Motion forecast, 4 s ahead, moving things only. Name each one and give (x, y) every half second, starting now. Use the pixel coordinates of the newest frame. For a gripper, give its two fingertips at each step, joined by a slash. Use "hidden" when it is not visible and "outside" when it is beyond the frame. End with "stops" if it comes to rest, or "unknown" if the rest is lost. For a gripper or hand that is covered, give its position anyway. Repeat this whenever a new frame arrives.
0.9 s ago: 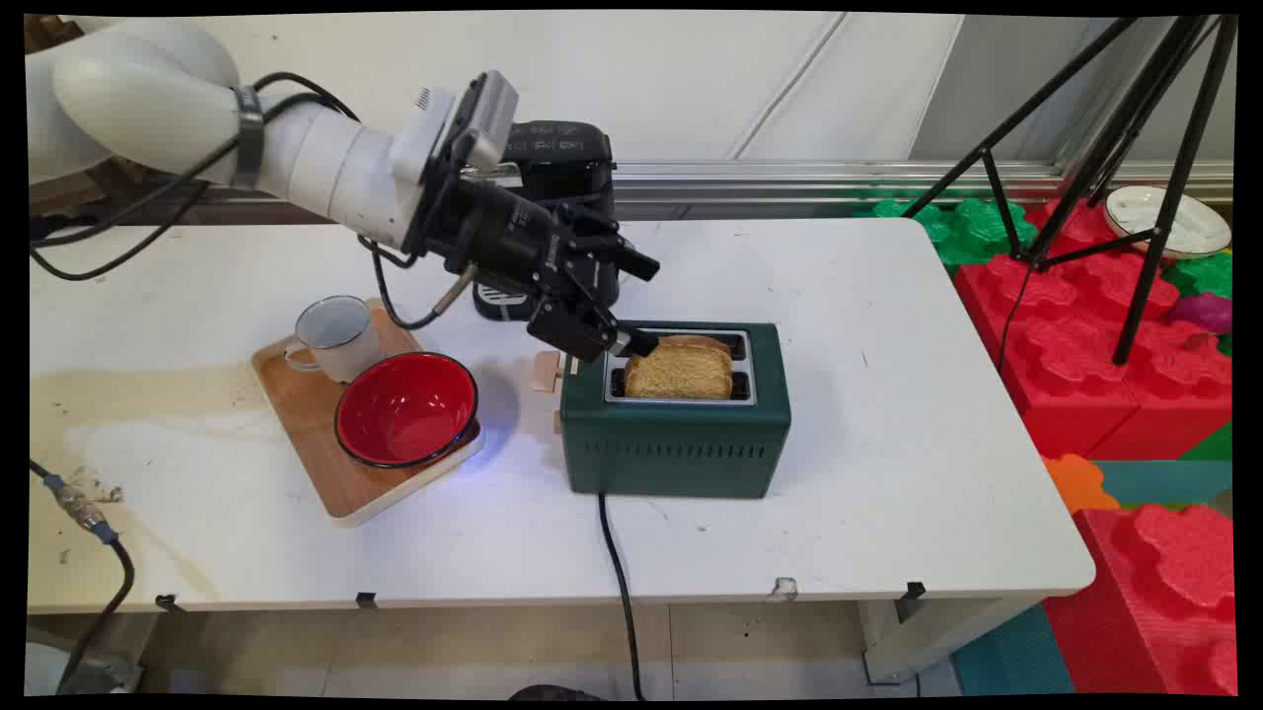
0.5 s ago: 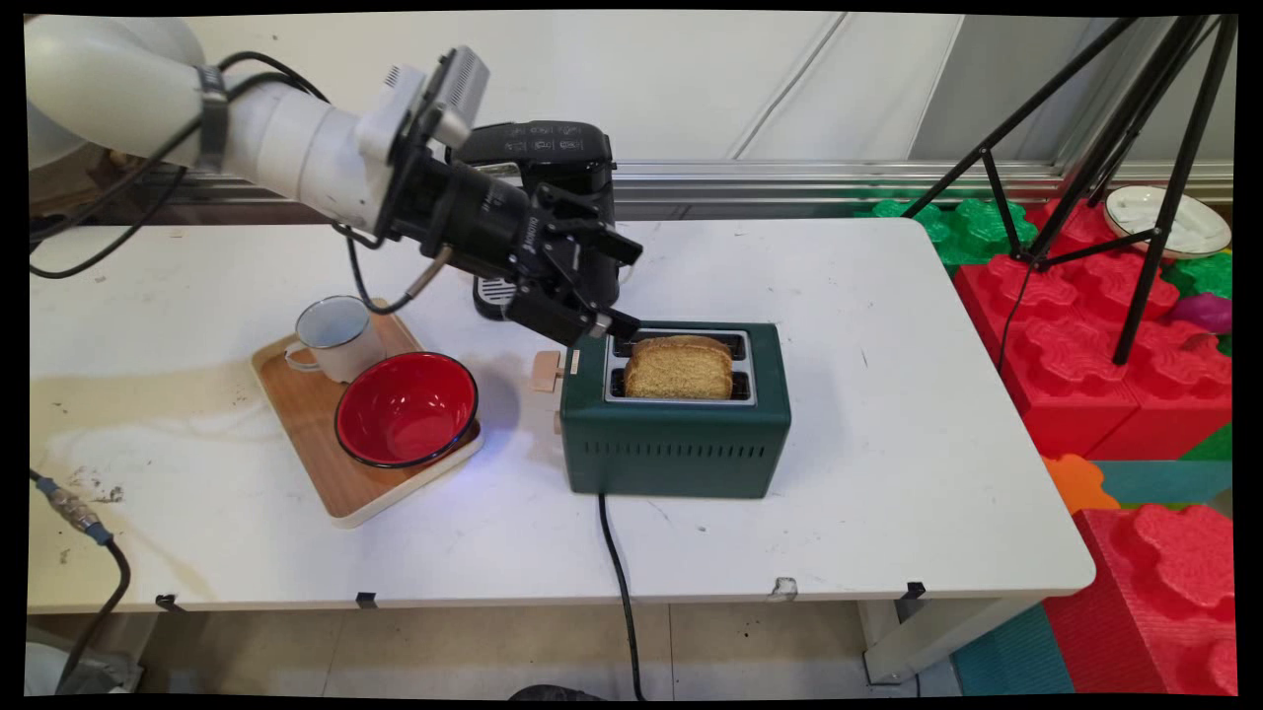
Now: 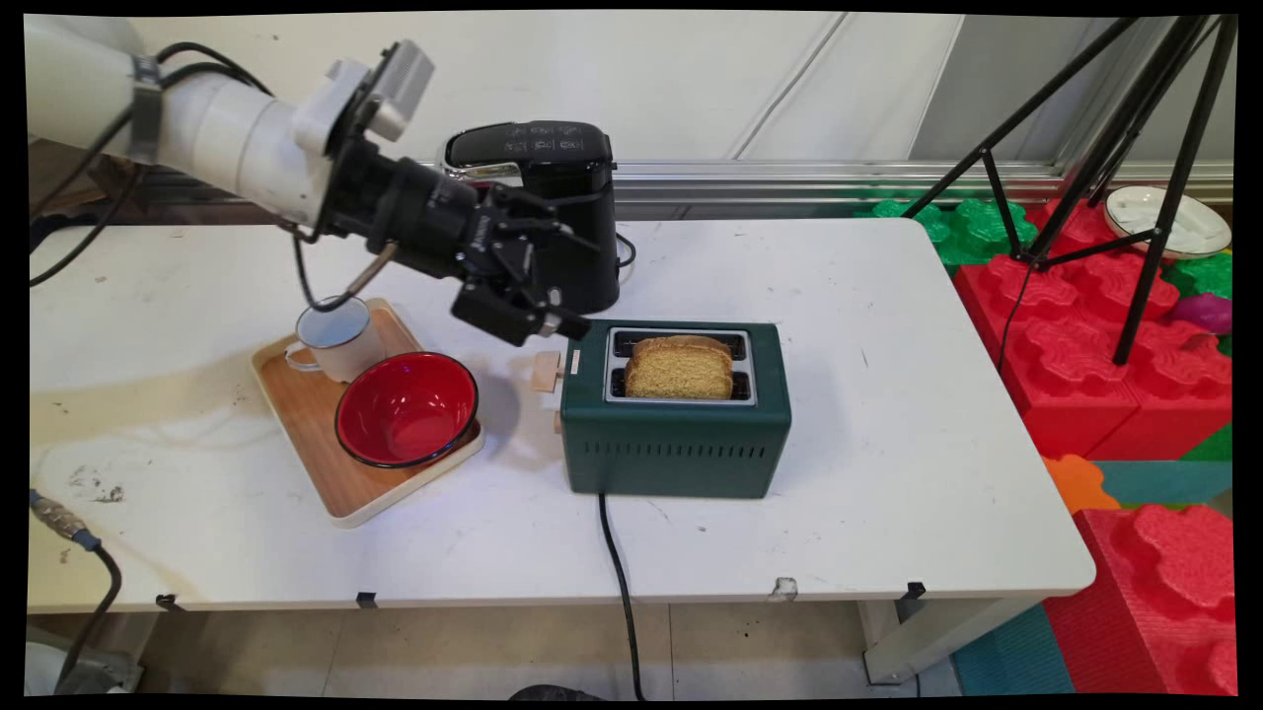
beige toaster lever: (545, 371) (545, 371) (545, 371) (545, 371) (545, 371) (545, 372) (545, 378) (545, 388) (545, 398)
black two-finger gripper: (586, 329)/(596, 252) (529, 347)/(544, 270) (504, 360)/(519, 292) (515, 353)/(522, 314) (533, 355)/(537, 336) (546, 362)/(548, 352) (554, 372)/(557, 362) (555, 382)/(557, 373) (550, 392)/(554, 382)

